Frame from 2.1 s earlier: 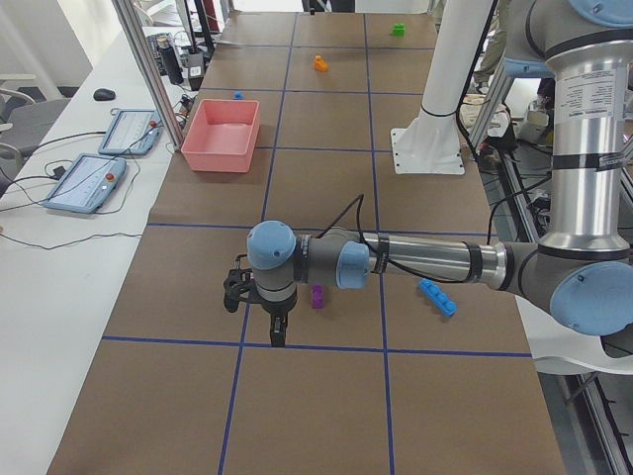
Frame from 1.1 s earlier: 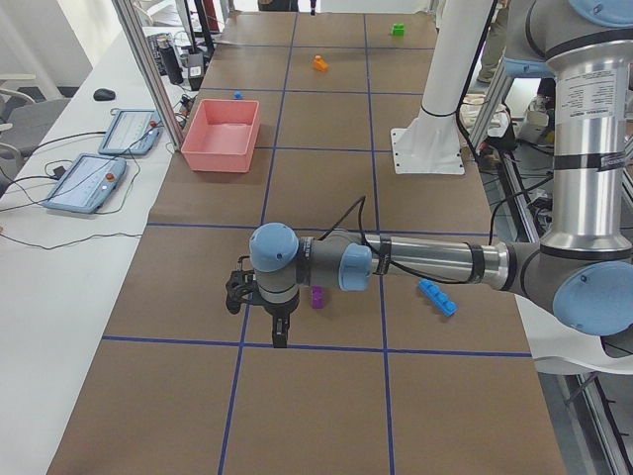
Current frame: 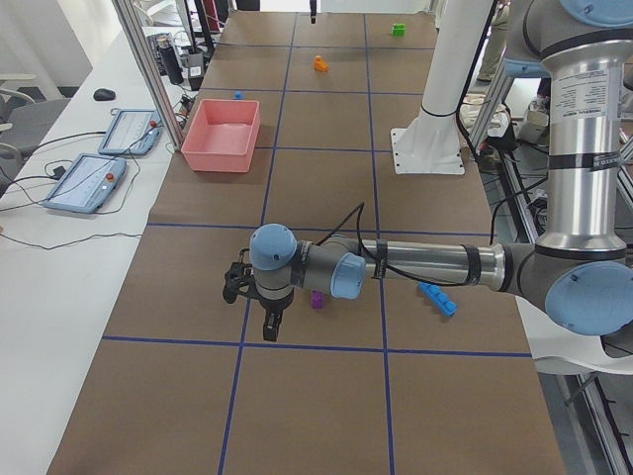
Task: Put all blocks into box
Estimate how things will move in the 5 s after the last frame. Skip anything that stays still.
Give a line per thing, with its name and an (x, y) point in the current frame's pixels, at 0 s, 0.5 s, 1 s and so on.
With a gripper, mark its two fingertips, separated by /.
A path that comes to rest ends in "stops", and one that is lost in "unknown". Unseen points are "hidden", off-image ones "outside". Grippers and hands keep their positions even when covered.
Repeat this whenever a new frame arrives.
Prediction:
orange block: (320, 64) (320, 64) (320, 64) (320, 64) (320, 64) (320, 64) (320, 64) (307, 65) (283, 68) (250, 78) (238, 101)
robot's left gripper: (274, 334)/(281, 301) (273, 332)/(283, 299) (273, 332)/(283, 299) (272, 331)/(282, 299) (271, 330)/(282, 298) (271, 330)/(282, 298) (269, 325)/(281, 294) (274, 305)/(284, 275) (292, 295)/(301, 268) (293, 293)/(315, 276) (295, 286)/(322, 276)
robot's right gripper: (314, 27)/(313, 21) (314, 35)/(314, 29) (314, 53)/(318, 45) (317, 67)/(321, 58) (317, 66)/(322, 58) (318, 68)/(323, 59) (320, 68)/(322, 64) (311, 67)/(314, 64) (281, 71)/(284, 68) (248, 80)/(252, 77) (232, 105)/(237, 101)

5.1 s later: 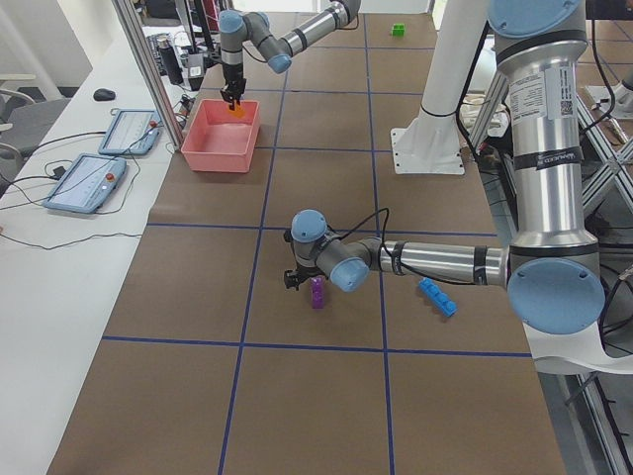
orange block: (236, 109) (241, 123) (243, 129) (243, 129) (243, 129) hidden hidden (243, 129) stops
purple block: (318, 294) (318, 294) (312, 288) (303, 279) (265, 220) (239, 164) (231, 142) (229, 134) (233, 149) stops
robot's left gripper: (297, 287)/(325, 278) (303, 295)/(330, 285) (310, 299)/(326, 293) (297, 284)/(306, 279) (260, 229)/(267, 222) (236, 166)/(240, 158) (236, 138)/(238, 131) (233, 138)/(236, 132) (229, 137)/(235, 122) (236, 141)/(243, 122) (262, 177)/(270, 156)
robot's right gripper: (233, 110)/(238, 107) (230, 116)/(241, 108) (222, 104)/(234, 96) (233, 88)/(244, 81) (242, 79)/(251, 72) (237, 90)/(245, 81) (234, 99)/(241, 89) (236, 104)/(243, 94) (237, 106)/(244, 96) (232, 97)/(235, 94) (212, 84)/(216, 81)

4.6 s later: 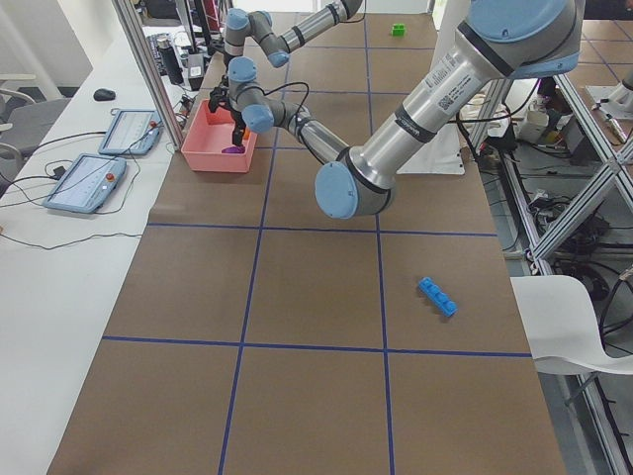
small blue block: hidden hidden (228, 117) (237, 138) stops
long blue block: (437, 297) (437, 297) (437, 297) (437, 297) (437, 297) (437, 297) (437, 297) (438, 296) (439, 295) (405, 262) (363, 222)
robot's left gripper: (239, 146)/(246, 126) (267, 183)/(277, 162) (300, 226)/(314, 206) (347, 275)/(365, 255) (383, 284)/(402, 266) (408, 288)/(428, 272) (423, 296)/(444, 280) (430, 300)/(448, 286) (436, 299)/(443, 293) (416, 273)/(423, 266) (360, 229)/(365, 221)
robot's right gripper: (229, 94)/(232, 90) (212, 87)/(216, 84) (225, 119)/(231, 114) (226, 121)/(238, 113) (227, 88)/(239, 81) (233, 76)/(244, 69) (233, 73)/(245, 66) (252, 48)/(260, 42) (290, 32)/(295, 25) (322, 25)/(325, 18) (356, 24)/(357, 16)

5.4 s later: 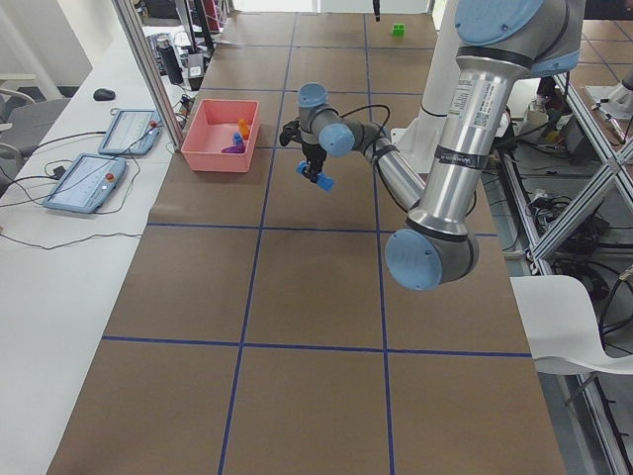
long blue block: (315, 175) (298, 159) (282, 143) (265, 127) (263, 125) (262, 124) (260, 123) (244, 121) hidden hidden hidden
green block: (398, 30) (398, 30) (398, 30) (398, 30) (395, 30) (393, 30) (391, 30) (340, 24) (301, 37) (268, 56) (243, 69)
robot's left gripper: (314, 182)/(318, 175) (276, 150)/(281, 143) (268, 139)/(272, 133) (264, 133)/(269, 127) (264, 132)/(268, 125) (263, 131)/(267, 125) (260, 130)/(265, 123) (245, 127)/(249, 121) (229, 134)/(232, 128) (224, 139)/(229, 130) (216, 138)/(225, 122)
robot's right gripper: (379, 25)/(379, 17) (392, 29)/(392, 21) (394, 31)/(395, 24) (396, 33)/(397, 27) (397, 33)/(398, 27) (397, 34)/(398, 30) (392, 34)/(393, 33) (343, 29)/(344, 28) (286, 27)/(288, 25) (257, 50)/(260, 48) (235, 84)/(240, 81)

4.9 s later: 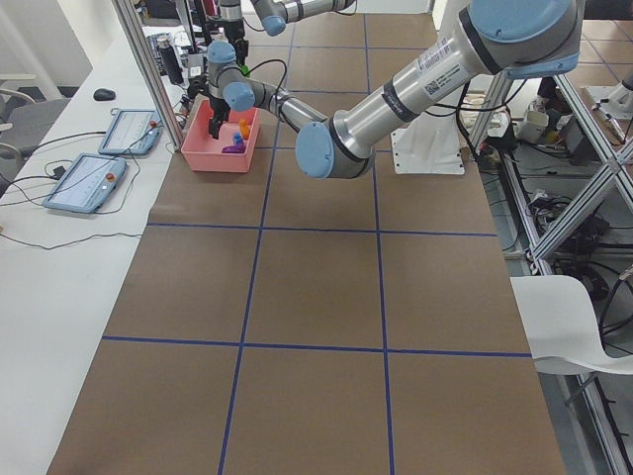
green block: (243, 69) hidden hidden hidden hidden (241, 139) stops
robot's left gripper: (217, 139)/(227, 123) (214, 137)/(224, 121) (217, 154)/(228, 136) (217, 194)/(232, 175) (211, 244)/(231, 223) (215, 290)/(234, 262) (241, 336)/(257, 302) (269, 347)/(279, 312) (278, 338)/(285, 302) (277, 330)/(283, 296) (281, 333)/(288, 300)
robot's right gripper: (241, 73)/(245, 71) (230, 110)/(235, 107) (234, 117)/(246, 110) (237, 75)/(248, 70) (255, 41)/(262, 37) (276, 24)/(279, 18) (291, 10)/(292, 4) (300, 10)/(300, 2) stops

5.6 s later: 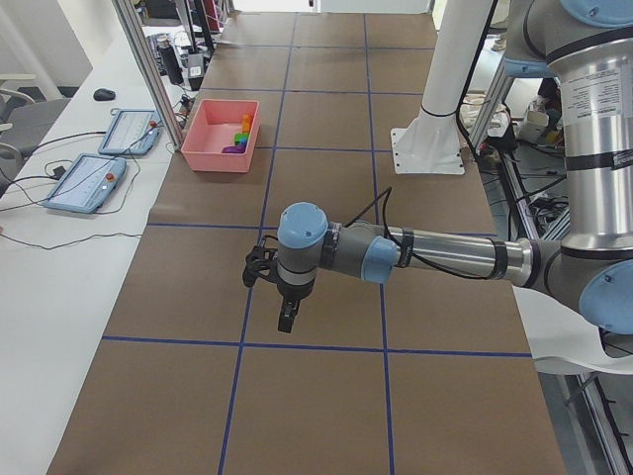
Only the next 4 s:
robot's left gripper: (286, 327)/(296, 295) (297, 324)/(306, 291) (297, 316)/(307, 283) (298, 314)/(308, 282) (299, 316)/(308, 283) (311, 316)/(318, 283) (318, 333)/(328, 300) (316, 336)/(327, 302) (313, 340)/(324, 306)

